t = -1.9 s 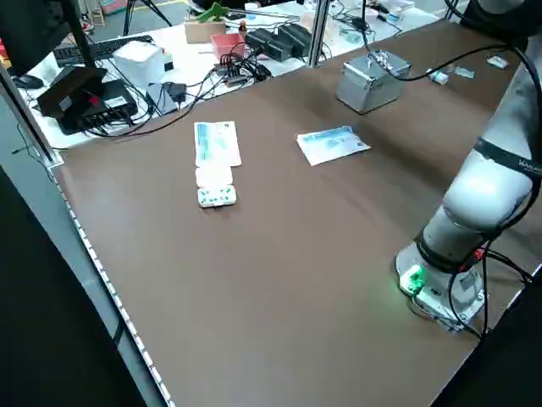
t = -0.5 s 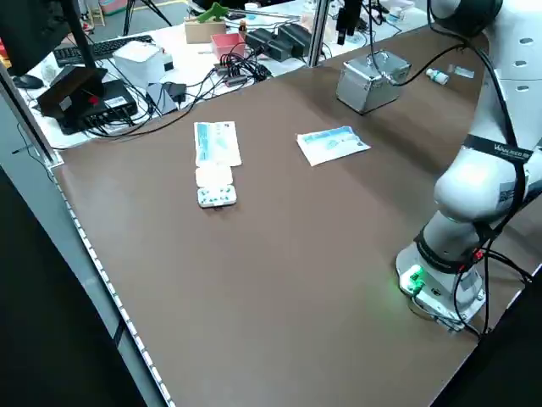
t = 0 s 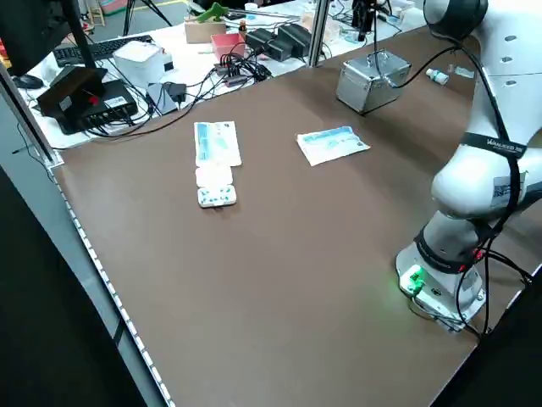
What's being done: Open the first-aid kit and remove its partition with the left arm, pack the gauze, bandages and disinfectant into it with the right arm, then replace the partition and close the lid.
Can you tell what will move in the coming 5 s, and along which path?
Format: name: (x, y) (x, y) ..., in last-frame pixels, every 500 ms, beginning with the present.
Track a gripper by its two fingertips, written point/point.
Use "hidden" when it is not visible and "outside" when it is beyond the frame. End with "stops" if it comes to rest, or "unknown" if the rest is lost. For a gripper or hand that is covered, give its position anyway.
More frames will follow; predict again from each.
left gripper: (360, 42)/(367, 35) (373, 46)/(381, 39) (386, 51)/(394, 43) (386, 55)/(395, 48) (384, 60)/(393, 53) (382, 62)/(392, 57) (381, 63)/(391, 58) (379, 65)/(390, 59) (379, 66)/(390, 60) stops

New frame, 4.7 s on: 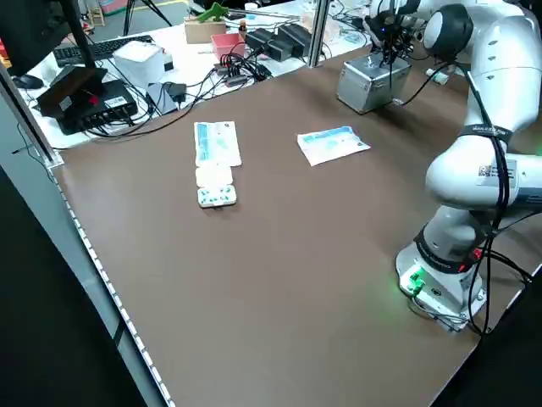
silver first-aid kit lid: (377, 69) (377, 69) (377, 69) (377, 69) (377, 69) (377, 69) (379, 67) (383, 63) (387, 59) (390, 60) (393, 60)
left gripper: (379, 68)/(390, 62) (382, 69)/(392, 63) (384, 70)/(392, 64) (384, 67)/(389, 64) (383, 64)/(387, 61) (382, 60)/(386, 58) (384, 57)/(388, 55) (388, 54)/(392, 52) (393, 51)/(397, 49) (397, 52)/(401, 50) (401, 52)/(405, 50)

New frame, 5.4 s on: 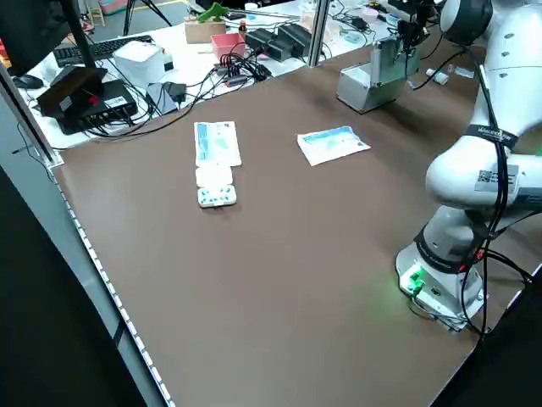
silver first-aid kit lid: (395, 60) (396, 61) (397, 61) (399, 62) (402, 63) stops
left gripper: (404, 53)/(408, 51) (406, 54)/(410, 52) (407, 55)/(412, 52) (401, 55)/(407, 53) (390, 56)/(399, 54) (378, 57)/(390, 55) (377, 53)/(390, 51) (376, 47)/(392, 45) (376, 41)/(395, 39) (371, 49)/(389, 46) (366, 58)/(384, 52)

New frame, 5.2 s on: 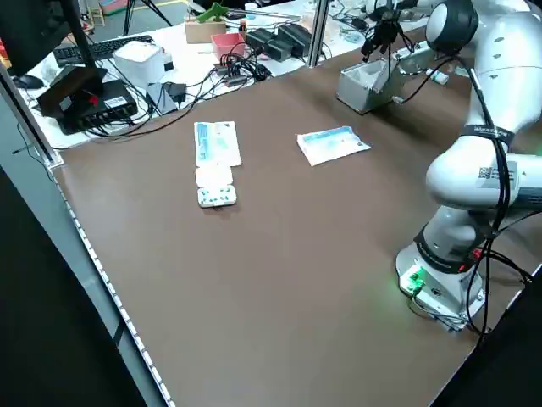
left gripper: (364, 61)/(382, 55) (363, 65)/(380, 59) (361, 69)/(378, 62) (360, 72)/(377, 65) (361, 75)/(377, 68) (361, 78)/(377, 71) (363, 80)/(377, 73) (365, 81)/(377, 74) (366, 83)/(378, 75) stops
right gripper: (439, 56)/(453, 53) (437, 63)/(451, 59) (435, 70)/(450, 65) (434, 77)/(448, 71) (434, 80)/(448, 73) (435, 82)/(447, 75) (435, 83)/(447, 76) (435, 83)/(446, 76) (435, 83)/(446, 75) stops

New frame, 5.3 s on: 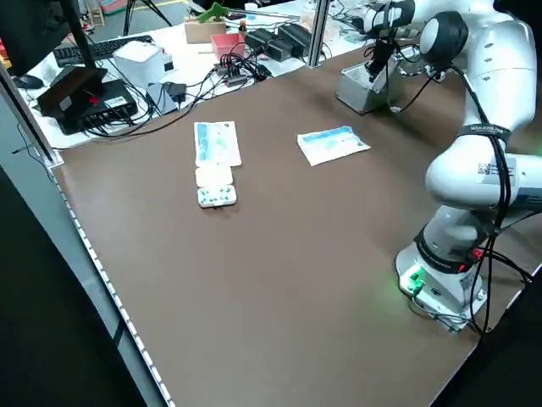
white partition tray: (371, 77) (370, 60) (369, 43) (352, 34) (326, 41) (307, 75) (299, 91) (296, 97) (293, 103) stops
white disinfectant bottle: (435, 74) (435, 73) (435, 72) (433, 66) (431, 58) hidden hidden hidden (373, 82) stops
left gripper: (371, 81)/(374, 78) (368, 64)/(372, 61) (366, 47)/(369, 43) (349, 39)/(352, 36) (324, 47)/(327, 43) (302, 79)/(305, 76) (292, 92)/(297, 89) (288, 96)/(296, 93) (284, 100)/(295, 97) outside outside
right gripper: (435, 80)/(441, 73) (435, 79)/(441, 72) (435, 78)/(441, 71) (433, 71)/(438, 64) (424, 61)/(430, 54) (402, 53)/(408, 47) (389, 60)/(395, 54) (381, 73)/(387, 67) (373, 86)/(379, 80) (378, 69)/(389, 66) (384, 52)/(398, 53)

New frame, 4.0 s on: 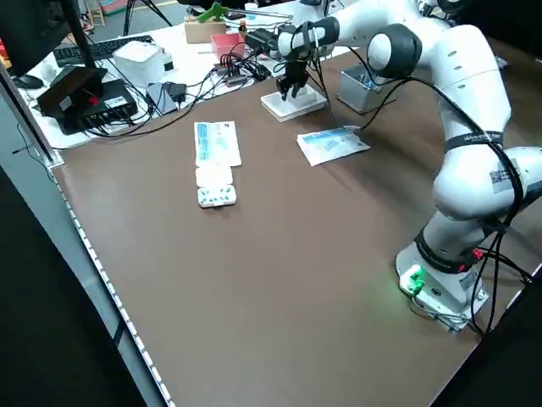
right gripper: (373, 86)/(379, 80) (378, 69)/(389, 66) (384, 52)/(398, 53) (395, 43)/(410, 46) (418, 51)/(429, 50) (441, 60)/(447, 55) (455, 66)/(458, 59) (456, 70)/(459, 63) stops

